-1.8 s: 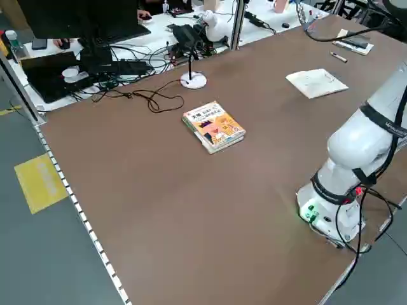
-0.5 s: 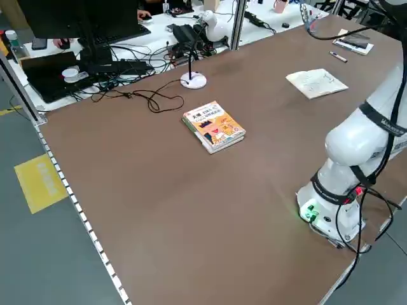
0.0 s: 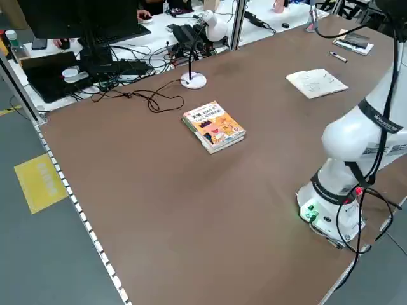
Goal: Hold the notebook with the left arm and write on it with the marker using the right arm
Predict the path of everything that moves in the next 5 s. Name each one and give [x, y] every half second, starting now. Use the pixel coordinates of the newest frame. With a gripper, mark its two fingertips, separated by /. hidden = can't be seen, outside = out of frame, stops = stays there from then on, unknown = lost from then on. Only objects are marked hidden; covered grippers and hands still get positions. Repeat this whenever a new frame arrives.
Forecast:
left gripper: [286, 6]/[299, 1] [298, 13]/[313, 6] [304, 20]/[319, 13] [308, 27]/[323, 22] [310, 37]/[324, 32] [310, 48]/[323, 43] [307, 59]/[320, 55] [305, 67]/[317, 63] [303, 72]/[315, 69] [300, 77]/[312, 74] [299, 81]/[310, 78]

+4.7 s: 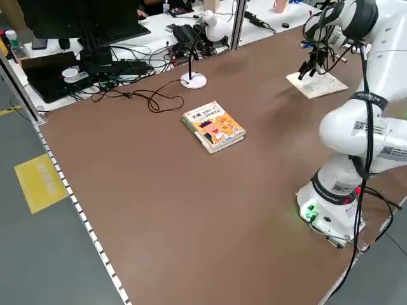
left gripper: [300, 79]/[311, 76] [298, 82]/[310, 79] [297, 85]/[308, 82] [296, 87]/[307, 84] stops
right gripper: outside outside outside outside outside [337, 27]/[347, 22] [336, 33]/[346, 29] [335, 40]/[345, 35] [335, 46]/[344, 41] [334, 50]/[344, 46] [334, 53]/[344, 49]

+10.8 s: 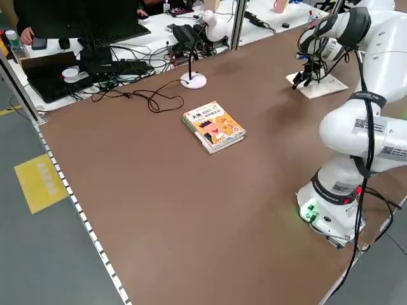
marker pen: hidden hidden hidden [337, 65] [336, 68] [336, 70] [335, 70] [335, 71] [335, 72] stops
right gripper: [335, 53]/[338, 53] [335, 56]/[339, 57] [336, 60]/[339, 61] [337, 63]/[340, 65] [336, 66]/[339, 68] [336, 67]/[339, 69] [335, 68]/[338, 70] [335, 69]/[338, 71] [335, 70]/[338, 72] stops

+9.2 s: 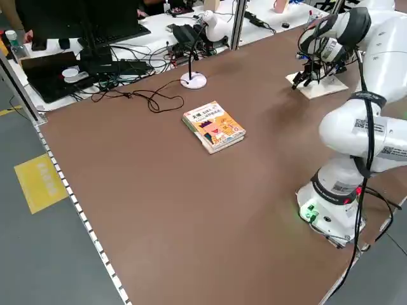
left gripper: [294, 89]/[305, 86] [294, 89]/[305, 86] [294, 89]/[305, 86] [294, 89]/[305, 86] [294, 89]/[305, 86] [294, 89]/[305, 86] [294, 89]/[305, 86] [294, 89]/[305, 86] [293, 87]/[305, 85] [293, 82]/[304, 80] [292, 78]/[304, 75]
right gripper: [331, 71]/[334, 72] [330, 70]/[333, 72] [329, 70]/[333, 72] [329, 70]/[333, 72] [329, 71]/[333, 73] [329, 72]/[333, 74] [329, 73]/[332, 75] [328, 73]/[331, 75] [328, 69]/[331, 71] [328, 59]/[331, 60] [328, 48]/[331, 50]

